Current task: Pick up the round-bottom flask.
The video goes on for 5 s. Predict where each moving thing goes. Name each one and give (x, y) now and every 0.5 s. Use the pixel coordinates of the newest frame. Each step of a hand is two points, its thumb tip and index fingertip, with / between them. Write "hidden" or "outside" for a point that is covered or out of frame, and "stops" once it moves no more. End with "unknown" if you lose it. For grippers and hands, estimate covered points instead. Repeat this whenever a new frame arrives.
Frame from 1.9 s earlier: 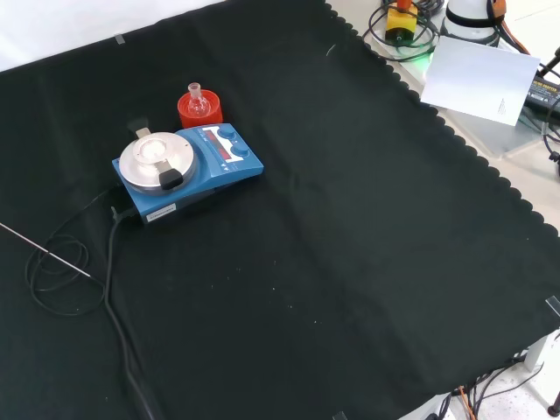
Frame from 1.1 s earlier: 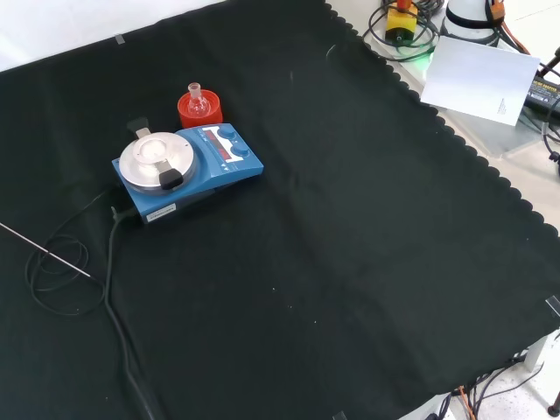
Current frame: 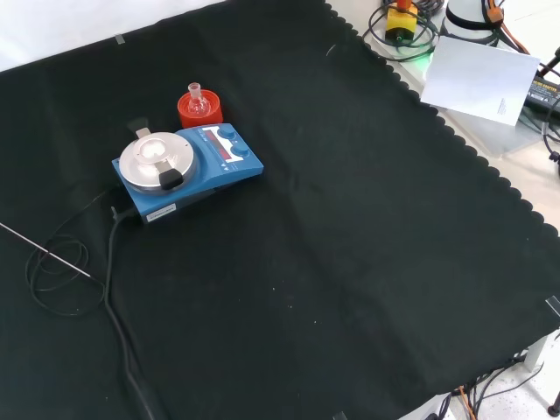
white and black robot hand: outside (220, 3)/(170, 0) (213, 27)/(169, 7) (219, 43)/(174, 20) (222, 64)/(183, 47) (224, 74)/(185, 58) (221, 80)/(183, 62) (219, 86)/(183, 69) (216, 91)/(181, 74) (211, 94)/(180, 78) (207, 95)/(180, 80)

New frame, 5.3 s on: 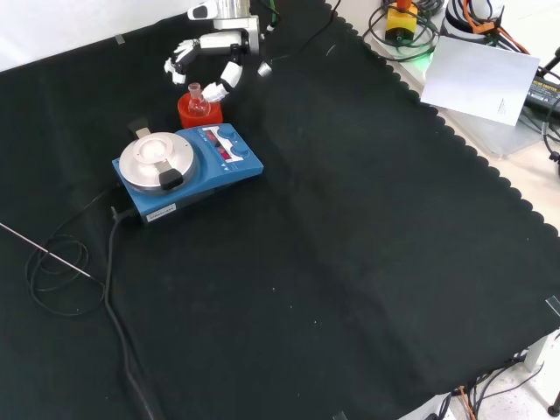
white and black robot hand: (206, 96)/(178, 81) (202, 96)/(178, 82) (200, 95)/(178, 83) (198, 95)/(178, 84) (198, 97)/(186, 89) (197, 96)/(191, 90) (199, 99)/(180, 88) (201, 104)/(172, 88) (200, 109)/(173, 94) (198, 111)/(176, 99) (197, 112)/(179, 102)

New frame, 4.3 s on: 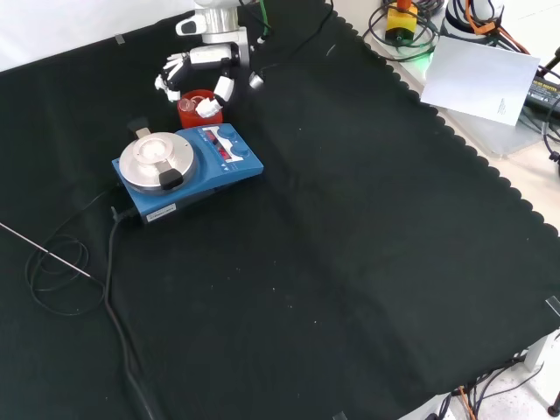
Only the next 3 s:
round-bottom glass flask: (195, 107) (195, 106) (196, 106) (196, 106) (197, 98) (197, 84) (196, 72)
white and black robot hand: (199, 111)/(174, 98) (197, 112)/(178, 101) (196, 112)/(182, 104) (194, 113)/(185, 108) (195, 101)/(185, 93) (196, 85)/(186, 76) (196, 73)/(185, 63)

